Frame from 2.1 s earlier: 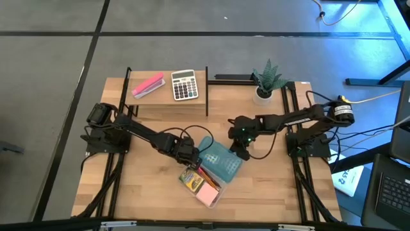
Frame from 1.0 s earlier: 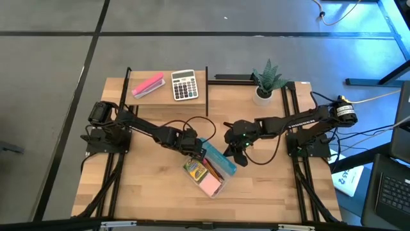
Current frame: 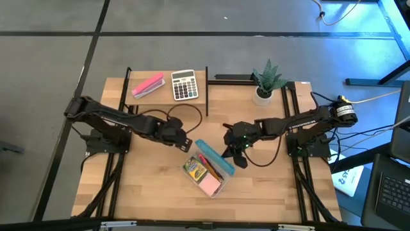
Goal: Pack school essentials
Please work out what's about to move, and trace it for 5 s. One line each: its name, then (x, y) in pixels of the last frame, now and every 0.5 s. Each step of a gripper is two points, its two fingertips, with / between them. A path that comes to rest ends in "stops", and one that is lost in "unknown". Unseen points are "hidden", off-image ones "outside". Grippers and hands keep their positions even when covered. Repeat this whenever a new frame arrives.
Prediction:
pencil box with teal lid: (209, 169) (207, 171) (204, 173) (204, 173) (204, 173) (204, 171) (205, 166) (206, 164) (207, 161) stops
robot's left gripper: (181, 140)/(184, 141) (180, 135)/(183, 137) (186, 143)/(188, 146) (188, 155)/(189, 160) (187, 162)/(187, 164) (189, 162)/(189, 162) (193, 163)/(193, 163) (193, 163)/(193, 163) (191, 155)/(191, 155) (179, 139)/(179, 139) (170, 131)/(170, 131)
robot's right gripper: (222, 157)/(222, 157) (219, 161)/(219, 160) (214, 162)/(214, 162) (216, 173)/(216, 173) (213, 184)/(213, 183) (214, 182)/(214, 182) (215, 174)/(215, 174) (215, 172)/(215, 172) (221, 159)/(221, 159) (239, 135)/(239, 135) (249, 130)/(249, 130)

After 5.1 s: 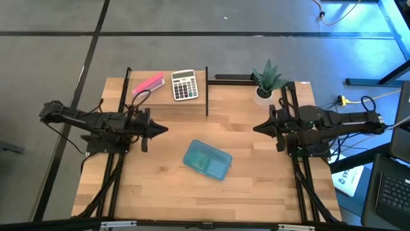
robot's left gripper: (169, 130)/(169, 130) (160, 121)/(160, 121) (156, 116)/(156, 116) (161, 120)/(161, 120) stops
robot's right gripper: (253, 129)/(253, 129) (267, 123)/(267, 123) (274, 119)/(274, 119) (261, 126)/(261, 126) (258, 127)/(258, 126) (258, 124)/(258, 123) stops

